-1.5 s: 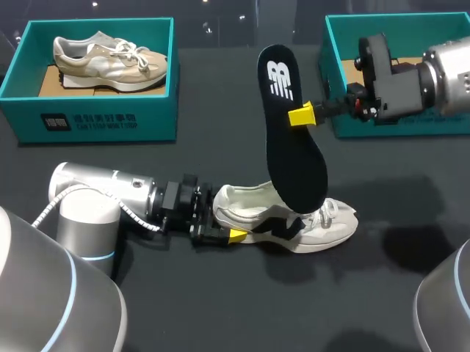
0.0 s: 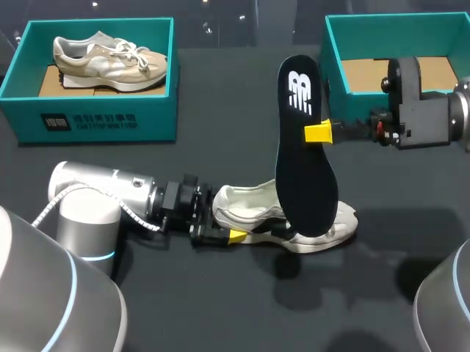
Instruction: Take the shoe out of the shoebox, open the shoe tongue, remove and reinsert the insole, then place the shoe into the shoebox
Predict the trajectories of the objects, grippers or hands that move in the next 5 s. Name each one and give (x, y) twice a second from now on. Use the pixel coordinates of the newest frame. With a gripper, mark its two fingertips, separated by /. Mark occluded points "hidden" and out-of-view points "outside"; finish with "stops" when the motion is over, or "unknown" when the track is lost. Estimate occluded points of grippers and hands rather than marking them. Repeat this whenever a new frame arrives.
white sneaker with black trim: (283, 219) (278, 217) (273, 215) stops
robot's left gripper: (249, 205)/(246, 235) (241, 203)/(240, 234) (235, 201)/(234, 232) (237, 202)/(234, 234) (230, 203)/(227, 236) (216, 195)/(212, 229) (214, 198)/(210, 233) (213, 191)/(210, 223) (220, 188)/(216, 221) (231, 177)/(227, 210) (251, 171)/(249, 198)

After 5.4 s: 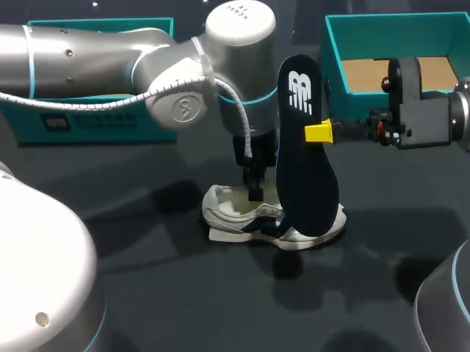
white sneaker with black trim: (272, 215) (272, 215) (274, 208) (272, 203) (267, 200) (261, 203) (257, 208) (260, 214) (263, 217) (265, 219) (267, 219)
robot's left gripper: (260, 182)/(258, 203) (260, 192)/(259, 204) (262, 193)/(262, 194) (263, 184)/(262, 185) (261, 172)/(260, 172) (263, 176)/(262, 176) (264, 185)/(263, 185) (267, 192)/(265, 192) (271, 196)/(270, 196) (275, 199)/(272, 199) (300, 186)/(269, 189)

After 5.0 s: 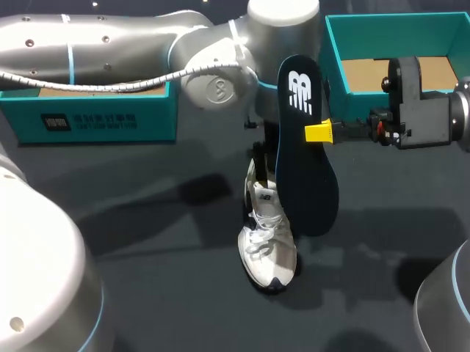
black and blue insole: (305, 150) (305, 150) (305, 150) (306, 149) (309, 146) (312, 140) (311, 124) (308, 120) (307, 123) (301, 116) (295, 117)
robot's left gripper: (300, 186)/(269, 189) (302, 163)/(261, 173) (308, 134)/(270, 151) (302, 120)/(272, 143) (295, 107)/(274, 133) (282, 94)/(270, 124) (275, 93)/(266, 124) (272, 88)/(266, 123) (273, 92)/(266, 127) (280, 98)/(274, 124) (283, 103)/(279, 118)
robot's right gripper: (304, 134)/(304, 133) (304, 134)/(304, 133) (304, 134)/(304, 133) (304, 134)/(304, 133) (304, 134)/(304, 133) (315, 117)/(315, 117) (312, 103)/(312, 103) (308, 96)/(308, 97) (306, 103)/(306, 104) (299, 92)/(299, 94) (293, 94)/(293, 95)

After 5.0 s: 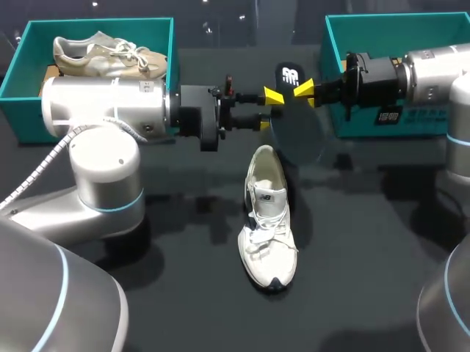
black and blue insole: (295, 117) (292, 115) (284, 113) (274, 116) (264, 123) (263, 119) (257, 107) (252, 97) (249, 94) (253, 107) (262, 120)
robot's left gripper: (283, 103)/(279, 118) (291, 107)/(289, 114) (286, 107)/(285, 109) (268, 115)/(268, 117) (260, 121)/(259, 124) (258, 117)/(258, 120) (254, 111)/(254, 114) (250, 99)/(250, 101) (247, 91)/(247, 91) (248, 99)/(247, 98) (256, 109)/(256, 107)
robot's right gripper: (293, 94)/(293, 95) (290, 93)/(290, 95) (291, 87)/(291, 97) (314, 83)/(312, 116) (321, 85)/(318, 120) stops

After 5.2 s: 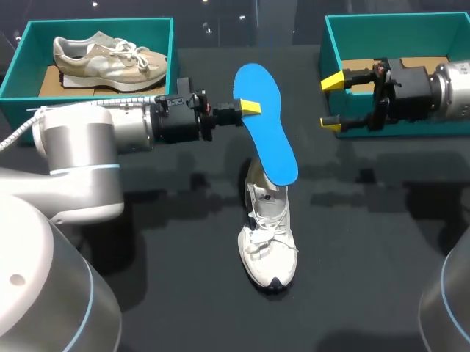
robot's right gripper: (320, 87)/(320, 120) (313, 74)/(324, 104) (298, 64)/(324, 89) (274, 59)/(314, 78) (251, 63)/(299, 72) (237, 69)/(288, 72) (233, 68)/(284, 71) (256, 63)/(303, 76) (277, 67)/(315, 88) (288, 73)/(311, 103) (296, 82)/(307, 116)

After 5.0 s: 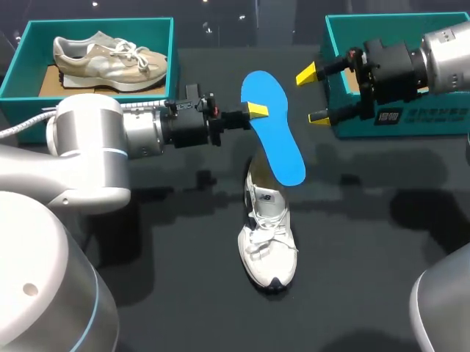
black and blue insole: (272, 127) (269, 118) (250, 102) (249, 91) (248, 82) (247, 90) (245, 98) (246, 102) (255, 102) (263, 103) (270, 103)
robot's left gripper: (267, 114)/(267, 112) (265, 106)/(265, 105) (248, 98)/(248, 98) (249, 91)/(249, 92) (247, 88)/(247, 91) (243, 95)/(242, 98) (241, 100)/(241, 102) (242, 100)/(242, 103) (247, 106)/(246, 109) (261, 102)/(260, 104) (268, 102)/(268, 104)
robot's right gripper: (296, 82)/(307, 116) (298, 87)/(305, 120) (299, 87)/(304, 120) (299, 87)/(304, 120) (298, 87)/(304, 120) (299, 87)/(304, 120) (298, 87)/(304, 120) (298, 87)/(304, 120) (297, 87)/(303, 119) (282, 92)/(288, 123) (276, 104)/(278, 119)

